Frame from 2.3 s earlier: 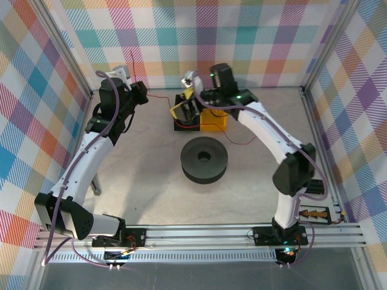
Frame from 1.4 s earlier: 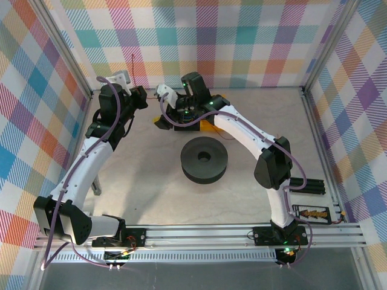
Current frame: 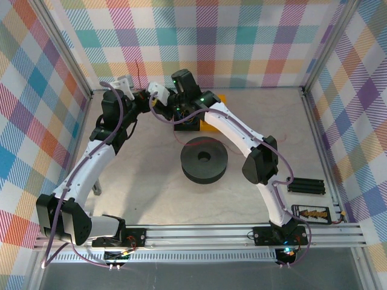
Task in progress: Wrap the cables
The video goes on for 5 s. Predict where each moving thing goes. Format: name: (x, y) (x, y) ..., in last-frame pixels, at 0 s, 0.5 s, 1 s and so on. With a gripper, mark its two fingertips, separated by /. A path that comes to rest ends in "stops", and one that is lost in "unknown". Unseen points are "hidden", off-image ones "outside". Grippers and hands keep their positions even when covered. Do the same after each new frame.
dark grey spool: (204, 160) (204, 160) (204, 160) (204, 160) (206, 158) (189, 154) (164, 152) (162, 151) (161, 151) (159, 152) (155, 146)
thin red cable: (195, 141) (205, 137) (210, 132) (210, 132) (210, 131) (213, 129) (216, 128) (216, 131) (216, 133) (214, 142) (211, 153)
robot's left gripper: (147, 89)/(147, 89) (125, 99)/(143, 96) (139, 146)/(159, 143) (171, 155)/(188, 153) (190, 155)/(200, 152) (187, 142)/(188, 142) (166, 141)/(167, 141) (164, 137)/(171, 138) (148, 124)/(169, 128) (137, 146)/(150, 146) (143, 141)/(144, 141)
robot's right gripper: (153, 104)/(153, 104) (154, 100)/(155, 100) (156, 101)/(156, 101) (157, 102)/(157, 101) (159, 100)/(159, 100) (162, 96)/(162, 96) (170, 96)/(170, 95) (171, 97)/(172, 96) (172, 95)/(172, 95) (170, 106)/(170, 106) (167, 114)/(167, 114)

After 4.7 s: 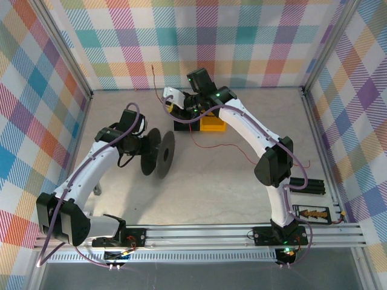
dark grey spool: (158, 153) (153, 141) (153, 138) (153, 135) (152, 132) (152, 132) (153, 130) (154, 124) (158, 119) (154, 121) (142, 112)
thin red cable: (213, 146) (210, 157) (215, 167) (219, 177) (223, 187) (223, 187) (221, 186) (220, 187) (216, 184) (218, 181) (210, 177)
robot's left gripper: (143, 145)/(147, 145) (139, 135)/(140, 135) (138, 127)/(139, 127) (137, 125)/(139, 125) (140, 126)/(141, 126) (140, 125)/(143, 125) (139, 125)/(143, 125) (138, 123)/(148, 123) (147, 120)/(149, 120) (143, 122)/(144, 122) (128, 113)/(129, 113)
robot's right gripper: (169, 111)/(169, 111) (165, 121)/(165, 121) (167, 152)/(167, 151) (165, 161)/(165, 161) (162, 168)/(162, 168) (161, 168)/(161, 168) (160, 167)/(160, 167) (159, 167)/(159, 167) (157, 160)/(157, 160) (160, 163)/(160, 162) (164, 153)/(164, 142)

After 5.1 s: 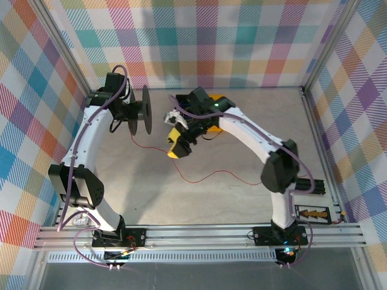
dark grey spool: (140, 110) (141, 107) (140, 107) (138, 108) (138, 116) (150, 143) (160, 146) (158, 132) (153, 119) (154, 114) (156, 109)
thin red cable: (208, 176) (204, 179) (203, 171) (205, 154) (207, 130) (215, 109) (228, 99) (231, 104) (227, 125) (219, 132) (212, 139)
robot's left gripper: (128, 113)/(129, 113) (128, 110)/(130, 110) (125, 108)/(126, 108) (125, 112)/(126, 112) (124, 124)/(125, 124) (137, 145)/(138, 146) (152, 146)/(153, 147) (147, 130)/(148, 130) (139, 108)/(141, 108) (141, 101)/(143, 100) (144, 107)/(145, 107)
robot's right gripper: (170, 155)/(170, 141) (198, 184)/(201, 170) (203, 170)/(203, 170) (199, 150)/(199, 150) (200, 131)/(201, 131) (207, 106)/(207, 106) (201, 99)/(202, 99) (179, 108)/(179, 108) (167, 130)/(168, 130) (166, 140)/(166, 140) (174, 136)/(174, 136)

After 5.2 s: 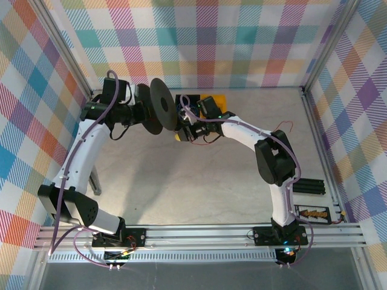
dark grey spool: (156, 107) (152, 106) (149, 105) (145, 104) (141, 103) (140, 103) (138, 102) (134, 99) (137, 103) (152, 117) (166, 132)
thin red cable: (209, 142) (197, 159) (186, 176) (177, 186) (178, 176) (181, 167) (176, 173) (176, 166) (179, 154) (184, 136) (190, 117)
robot's left gripper: (144, 112)/(146, 112) (138, 109)/(140, 109) (135, 109)/(136, 109) (133, 111)/(135, 111) (127, 108)/(128, 107) (127, 109)/(129, 109) (127, 109)/(129, 109) (125, 108)/(127, 107) (123, 105)/(124, 104) (135, 129)/(137, 130) (156, 136)/(158, 137)
robot's right gripper: (178, 136)/(178, 136) (188, 149)/(192, 148) (191, 154)/(198, 151) (196, 146)/(203, 140) (208, 172)/(215, 166) (210, 174)/(220, 169) (203, 177)/(212, 170) (198, 180)/(200, 178) (199, 162)/(199, 162) (215, 105)/(215, 105) (203, 87)/(204, 87)

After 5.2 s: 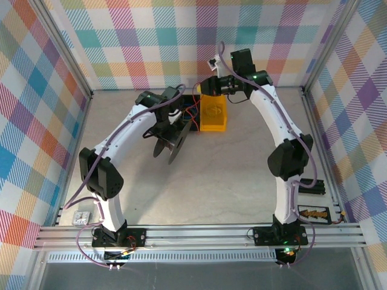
dark grey spool: (172, 138) (170, 135) (164, 128) (155, 114) (151, 97) (167, 117) (179, 112) (183, 96) (181, 85) (175, 83) (176, 85)
thin red cable: (192, 110) (188, 114) (171, 130) (171, 151) (181, 133) (192, 130) (196, 130) (197, 127) (196, 125) (193, 123) (192, 124)
robot's left gripper: (162, 134)/(163, 135) (160, 131)/(161, 132) (157, 125)/(158, 125) (145, 112)/(147, 112) (138, 104)/(140, 104) (153, 122)/(155, 122) (161, 115)/(163, 115) (173, 104)/(174, 104) (171, 93)/(173, 93) (166, 92)/(168, 91) (168, 94)/(169, 94)
robot's right gripper: (200, 89)/(200, 89) (195, 92)/(195, 92) (174, 118)/(174, 118) (169, 152)/(169, 152) (188, 139)/(189, 139) (204, 131)/(204, 131) (208, 135)/(208, 135) (205, 137)/(212, 135) (207, 145)/(219, 140) (188, 159)/(197, 151) (167, 157)/(175, 149)

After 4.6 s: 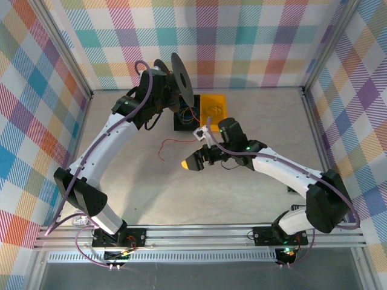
dark grey spool: (174, 83) (177, 85) (178, 86) (178, 86) (178, 86) (174, 84) (156, 81) (165, 104) (175, 127) (184, 138) (178, 130)
thin red cable: (192, 123) (192, 124) (192, 124) (192, 124) (194, 123) (196, 117) (192, 104) (197, 109) (202, 114) (201, 112) (188, 104)
robot's left gripper: (166, 92)/(167, 91) (168, 94)/(170, 94) (169, 95)/(171, 95) (170, 94)/(171, 94) (170, 94)/(171, 94) (167, 93)/(168, 93) (140, 86)/(141, 86) (138, 111)/(139, 111) (156, 137)/(157, 138) (174, 137)/(175, 138) (167, 130)/(168, 130)
robot's right gripper: (183, 162)/(192, 154) (164, 155)/(172, 148) (152, 155)/(160, 148) (149, 157)/(156, 150) (150, 157)/(154, 154) (167, 169)/(168, 169) (201, 155)/(202, 155) (225, 130)/(225, 130) (234, 92)/(234, 92) (220, 71)/(220, 71) (203, 80)/(203, 80)

